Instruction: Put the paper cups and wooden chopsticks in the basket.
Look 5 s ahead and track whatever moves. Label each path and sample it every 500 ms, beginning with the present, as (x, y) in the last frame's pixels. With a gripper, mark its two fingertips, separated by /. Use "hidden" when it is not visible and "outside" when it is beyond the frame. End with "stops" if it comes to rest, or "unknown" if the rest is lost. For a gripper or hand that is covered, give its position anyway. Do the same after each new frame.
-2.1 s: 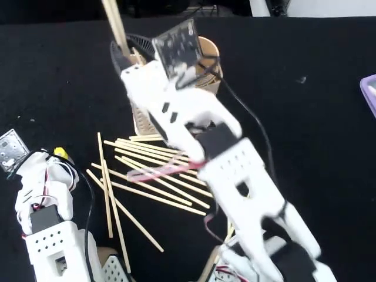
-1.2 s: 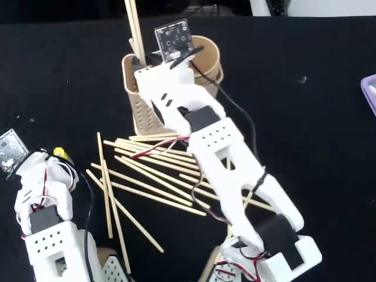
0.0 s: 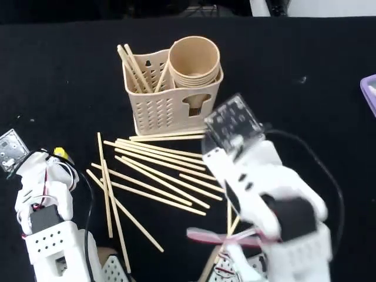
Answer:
wooden chopstick: (230, 193) (229, 191) (229, 188) (229, 185) (237, 185) (229, 183) (202, 180) (181, 176) (170, 160) (162, 139) (145, 123)
wooden chopstick: (229, 203) (229, 201) (229, 200) (230, 191) (237, 188) (228, 186) (201, 182) (181, 178) (170, 164) (163, 143) (147, 128)
wooden chopstick: (240, 215) (240, 215) (240, 215) (244, 207) (259, 203) (250, 199) (234, 193) (223, 188) (182, 165) (121, 128) (123, 157)
wooden chopstick: (168, 149) (168, 149) (167, 149) (164, 148) (162, 149) (162, 150) (160, 155) (158, 160) (159, 164) (163, 171) (163, 171)
wooden chopstick: (165, 153) (165, 153) (165, 153) (159, 150) (154, 149) stops
wooden chopstick: (166, 164) (166, 164) (166, 164) (165, 161) (164, 166) (163, 171) (163, 171) (201, 177) (226, 179) (226, 175) (226, 175)
right gripper: (206, 134)/(223, 125) (210, 155)/(228, 146) (214, 177)/(232, 168) (221, 185)/(233, 178) (231, 187)/(239, 181) (223, 184)/(229, 179) (196, 181)/(201, 175) (174, 177)/(179, 171) (163, 162)/(168, 156) (154, 142)/(159, 135) (141, 127)/(146, 121)

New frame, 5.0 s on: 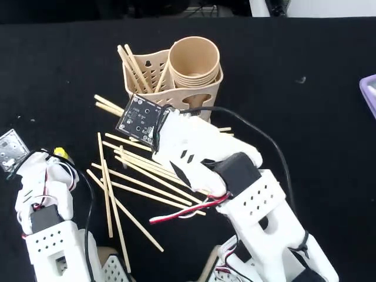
wooden chopstick: (145, 123) (131, 82) (128, 45) (131, 32) (137, 50) (145, 75) stops
wooden chopstick: (147, 128) (131, 87) (127, 49) (130, 34) (134, 57) (138, 90) (137, 85) stops
wooden chopstick: (123, 157) (137, 201) stops
wooden chopstick: (105, 185) (105, 185) (105, 185) (105, 185) (105, 185) (105, 185) (105, 185) (105, 185) (105, 185) (94, 176) (81, 164)
wooden chopstick: (116, 216) (116, 216) (116, 216) (116, 216) (116, 216) (116, 216) (116, 216) (116, 216) (116, 216) (102, 204) (85, 189)
wooden chopstick: (125, 210) (125, 210) (125, 210) (125, 210) (125, 210) (125, 210) (125, 210) (125, 210) (125, 210) (112, 204) (95, 196)
left gripper: (55, 154)/(60, 150) (55, 154)/(60, 150) (55, 154)/(60, 150) (55, 154)/(60, 150) (55, 154)/(60, 150) (57, 154)/(64, 151) (73, 161)/(94, 158) (93, 174)/(117, 174) (97, 180)/(118, 180) (88, 173)/(104, 172) (76, 163)/(86, 161)
right gripper: (141, 127)/(146, 121) (131, 92)/(138, 85) (124, 50)/(132, 43) (124, 30)/(132, 25) (131, 33)/(146, 24) (161, 58)/(184, 46) (241, 144)/(263, 138) (235, 160)/(256, 155) stops

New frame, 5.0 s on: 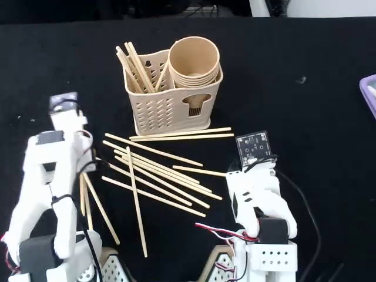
wooden chopstick: (81, 164) (76, 163) (72, 162) (70, 160) (73, 154) (60, 129) (34, 92) (57, 125) (81, 157) (80, 164) (79, 168)
wooden chopstick: (85, 189) (82, 187) (80, 184) (78, 182) (76, 180) (67, 173) (67, 162) (70, 160) (72, 158) (79, 160) (82, 161)
wooden chopstick: (95, 196) (97, 195) (100, 194) (102, 193) stops
left gripper: (76, 163)/(86, 161) (73, 164)/(82, 162) (69, 165)/(79, 163) (67, 165)/(78, 163) (71, 156)/(84, 154) (59, 136)/(69, 134) (40, 116)/(49, 113) (56, 147)/(70, 145) (73, 178)/(91, 177) (73, 173)/(90, 172) (73, 163)/(89, 163)

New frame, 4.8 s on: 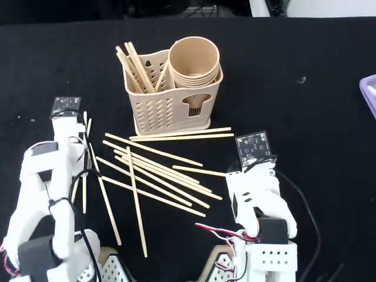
wooden chopstick: (79, 167) (79, 168) (74, 155) (74, 153) (69, 150) (81, 153) (81, 153) (81, 153) (81, 153) (80, 152) (63, 134)
wooden chopstick: (85, 162) (79, 160) (72, 157) (70, 160) (66, 160) (68, 159) (68, 159) (68, 159) (69, 158) (74, 158) (60, 139)
left gripper: (72, 164)/(90, 164) (75, 160)/(87, 160) (72, 151)/(85, 151) (67, 147)/(79, 148) (62, 143)/(73, 145) (63, 141)/(83, 145) (65, 144)/(87, 147) (67, 147)/(91, 150) (67, 148)/(88, 151) (74, 145)/(86, 147) (63, 129)/(73, 132)

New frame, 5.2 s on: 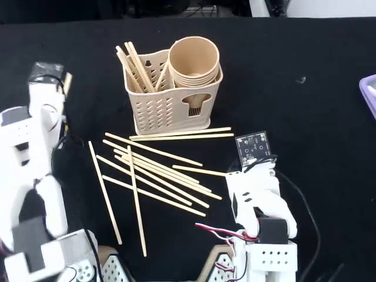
wooden chopstick: (55, 125) (42, 78) (71, 36) (105, 57) (139, 78) stops
wooden chopstick: (53, 129) (39, 76) (69, 33) (105, 54) (142, 76) stops
wooden chopstick: (143, 181) (143, 181) (143, 181) (143, 181) (143, 181) (143, 181) (143, 181) (143, 181) (158, 179) (183, 176) (209, 173)
wooden chopstick: (153, 197) (153, 197) (153, 197) (153, 197) (153, 197) (153, 197) (153, 197) (153, 197) (166, 192) (187, 185) (208, 177)
wooden chopstick: (172, 178) (172, 178) (172, 178) (172, 178) (172, 178) (172, 178) (172, 178) (172, 178) (176, 176) (183, 172) (190, 169)
wooden chopstick: (162, 182) (162, 182) (162, 182) (162, 182) (162, 182) (162, 182) (162, 182) (162, 182) (163, 180) (166, 177) (168, 174)
left gripper: (56, 122)/(66, 125) (40, 75)/(51, 73) (65, 31)/(77, 27) (91, 33)/(106, 30) (117, 36)/(134, 32) (63, 101)/(81, 97) (73, 155)/(96, 151) (62, 166)/(83, 159) (54, 167)/(73, 159) stops
right gripper: (234, 162)/(256, 156) (234, 162)/(256, 156) (234, 162)/(256, 156) (234, 162)/(256, 156) (234, 162)/(256, 156) (233, 164)/(254, 157) (230, 175)/(248, 166) (193, 196)/(204, 181) (186, 201)/(193, 184) (204, 192)/(209, 180) (222, 184)/(226, 176)

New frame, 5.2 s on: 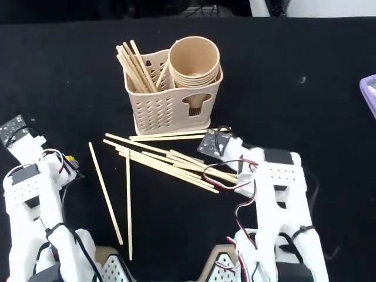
wooden chopstick: (219, 172) (238, 165) (258, 159) (267, 157) (290, 128) (280, 55) (194, 36) (136, 36) (129, 41) (132, 48) (156, 73)
wooden chopstick: (216, 174) (236, 167) (256, 161) (264, 159) (288, 130) (279, 56) (192, 37) (134, 37) (128, 42) (131, 50) (155, 74)
right gripper: (229, 180)/(232, 174) (244, 173)/(248, 167) (259, 165)/(264, 159) (269, 164)/(274, 159) (289, 133)/(295, 128) (280, 82)/(288, 80) (195, 62)/(204, 57) (136, 55)/(145, 49) (130, 57)/(139, 52) (132, 65)/(142, 59) (136, 62)/(151, 53)

